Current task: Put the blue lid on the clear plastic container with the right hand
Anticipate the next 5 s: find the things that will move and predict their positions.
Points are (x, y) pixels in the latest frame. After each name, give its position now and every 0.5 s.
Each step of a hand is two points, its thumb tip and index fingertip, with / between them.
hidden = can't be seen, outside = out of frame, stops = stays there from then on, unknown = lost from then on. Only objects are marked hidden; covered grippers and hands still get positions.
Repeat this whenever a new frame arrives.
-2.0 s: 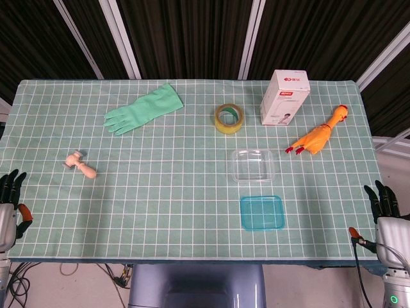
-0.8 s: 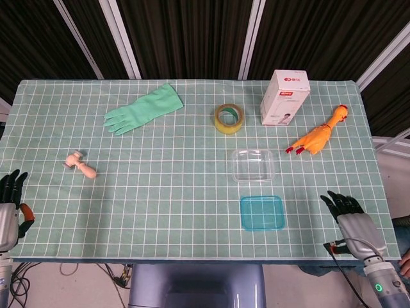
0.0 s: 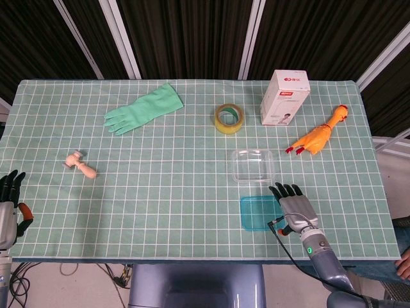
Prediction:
right robot hand: (279, 231)/(270, 187) (271, 232)/(261, 189) (266, 232)/(258, 196) (265, 230)/(256, 189) (265, 232)/(255, 190) (263, 232)/(254, 190) (262, 232)/(252, 190) (260, 233)/(250, 191) stops

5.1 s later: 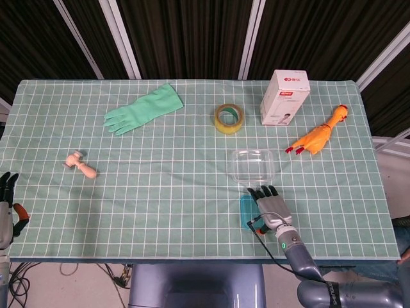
blue plastic lid: (261, 212) (261, 211) (263, 210) (272, 202) (279, 179) (269, 156) (261, 156) (253, 163) (251, 165) stops
right robot hand: (258, 231)/(248, 189) (258, 231)/(248, 188) (260, 230)/(250, 186) (268, 224)/(258, 178) (273, 201)/(266, 153) (263, 177)/(257, 131) (255, 174)/(248, 132) (248, 180)/(239, 140) (247, 182)/(237, 142) stops

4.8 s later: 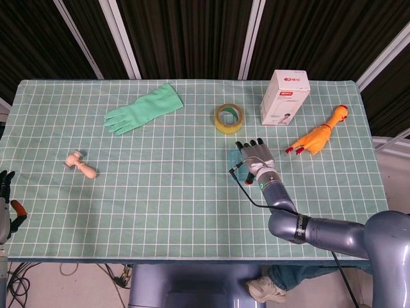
right robot hand: (246, 183)/(236, 142) (245, 182)/(235, 142) (245, 182)/(235, 142) (247, 181)/(237, 141) (249, 181)/(239, 141) (249, 181)/(239, 142) (249, 180)/(239, 141) (251, 179)/(241, 139) (267, 177)/(262, 150) (276, 168)/(274, 158) (278, 167)/(277, 160)

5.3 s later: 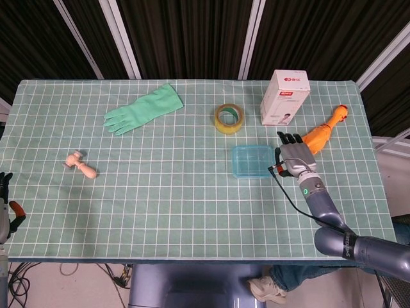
right robot hand: (279, 167)/(277, 161) (267, 171)/(265, 164) (268, 175)/(267, 169) (268, 175)/(267, 169) (264, 168)/(263, 162) (264, 159)/(263, 152) (265, 148)/(263, 142) (268, 151)/(266, 146) (265, 154)/(264, 148) (261, 155)/(260, 150) (256, 158)/(254, 151)

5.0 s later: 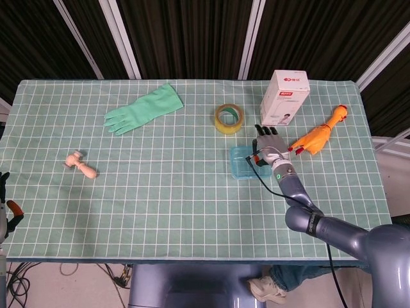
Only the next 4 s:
right robot hand: (256, 158)/(254, 151) (245, 151)/(243, 144) (237, 151)/(235, 145) (236, 154)/(235, 148) (238, 154)/(236, 148) (239, 155)/(238, 149) (239, 157)/(237, 151) (240, 158)/(238, 146) (250, 158)/(247, 121)

